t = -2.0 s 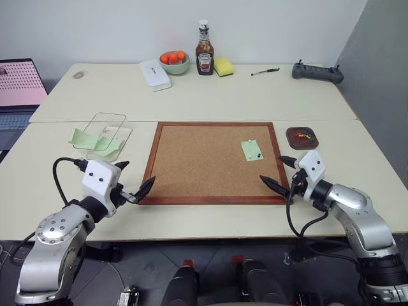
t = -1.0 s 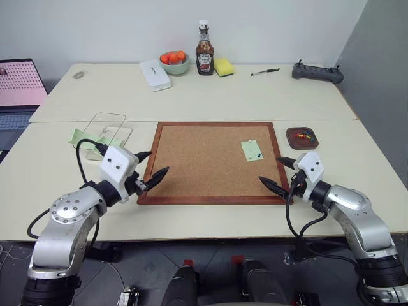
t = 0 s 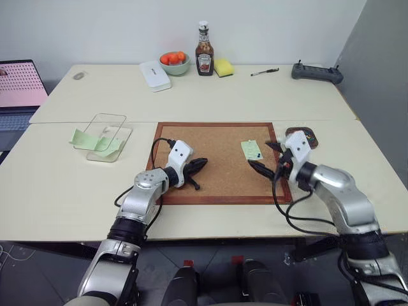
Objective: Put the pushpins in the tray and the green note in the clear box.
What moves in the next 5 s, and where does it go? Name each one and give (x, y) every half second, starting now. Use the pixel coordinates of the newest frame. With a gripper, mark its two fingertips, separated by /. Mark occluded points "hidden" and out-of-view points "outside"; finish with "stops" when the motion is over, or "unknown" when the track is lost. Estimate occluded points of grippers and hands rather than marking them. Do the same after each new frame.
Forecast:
pale pushpin: (249, 141) (250, 141) (250, 141) (249, 140) (247, 127) hidden hidden hidden hidden hidden (303, 142)
left gripper: (207, 159)/(208, 161) (208, 160)/(209, 162) (208, 161)/(209, 163) (208, 161)/(209, 163) (208, 161)/(208, 163) (208, 163)/(209, 164) (213, 164)/(214, 166) stops
right gripper: (247, 160)/(265, 142) (247, 151)/(258, 141) (247, 143)/(251, 140) (247, 140)/(249, 138) (245, 127)/(247, 126) (291, 129)/(293, 128) (300, 138)/(302, 137) (298, 140)/(305, 136) (285, 143)/(291, 140) (270, 150)/(274, 147) (258, 156)/(259, 154)

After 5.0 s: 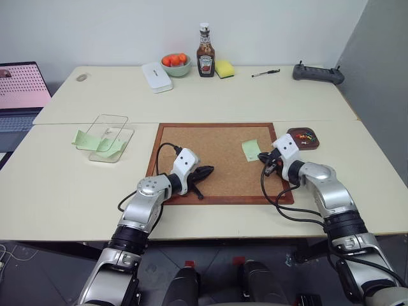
green note: (252, 150) (252, 151) (252, 151) (254, 151) (254, 151) (253, 151) (252, 151) (252, 151) (252, 151) (250, 148) (243, 142)
dark pushpin: (259, 156) (253, 147) hidden hidden hidden hidden (302, 138) stops
white pushpin: (251, 155) (251, 155) (251, 155) (252, 155) (252, 155) (251, 155) (251, 155) (251, 155) (251, 155) (248, 151) (242, 146)
right gripper: (258, 156)/(259, 154) (251, 147)/(253, 145) (297, 138)/(299, 136) (299, 137)/(301, 136) (296, 138)/(303, 134) (284, 135)/(294, 129) (243, 161)/(260, 150) (246, 160)/(257, 153) (248, 159)/(252, 156) (246, 154)/(248, 151) (241, 147)/(242, 144)

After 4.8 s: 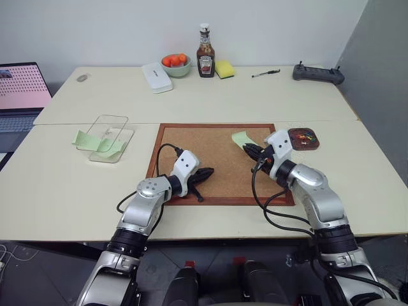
green note: (245, 142) (239, 141) (233, 139) (230, 135) (229, 132) (226, 134) (221, 141) (220, 142) (215, 138) (183, 124) (138, 115)
white pushpin: (244, 145) (239, 146) hidden (231, 143) (230, 143) (231, 136) (258, 128) hidden hidden hidden (297, 135)
left gripper: (214, 168)/(214, 170) (212, 154)/(220, 157) (225, 140)/(232, 141) (235, 129)/(238, 130) (233, 128)/(236, 129) (230, 132)/(233, 133) (225, 138)/(227, 138) (225, 140)/(227, 140) (220, 135)/(222, 136) (188, 120)/(190, 122) (142, 110)/(144, 111)
right gripper: (243, 147)/(244, 144) (238, 148)/(240, 145) (233, 147)/(235, 144) (230, 146)/(233, 142) (228, 144)/(231, 141) (229, 138)/(231, 135) (257, 130)/(258, 127) (287, 132)/(288, 130) (292, 138)/(296, 133) (258, 140)/(270, 126) (223, 145)/(237, 122)

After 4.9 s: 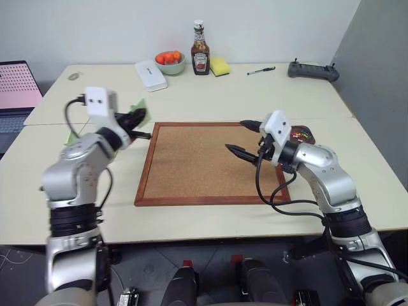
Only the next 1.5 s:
green note: (140, 113) (129, 120) (119, 126) (113, 135)
left gripper: (145, 108)/(147, 110) (130, 114)/(132, 116) (115, 120)/(118, 121) (108, 123)/(113, 124)
right gripper: (225, 145)/(239, 122) (214, 147)/(227, 124) (202, 150)/(215, 127) (195, 152)/(207, 128)

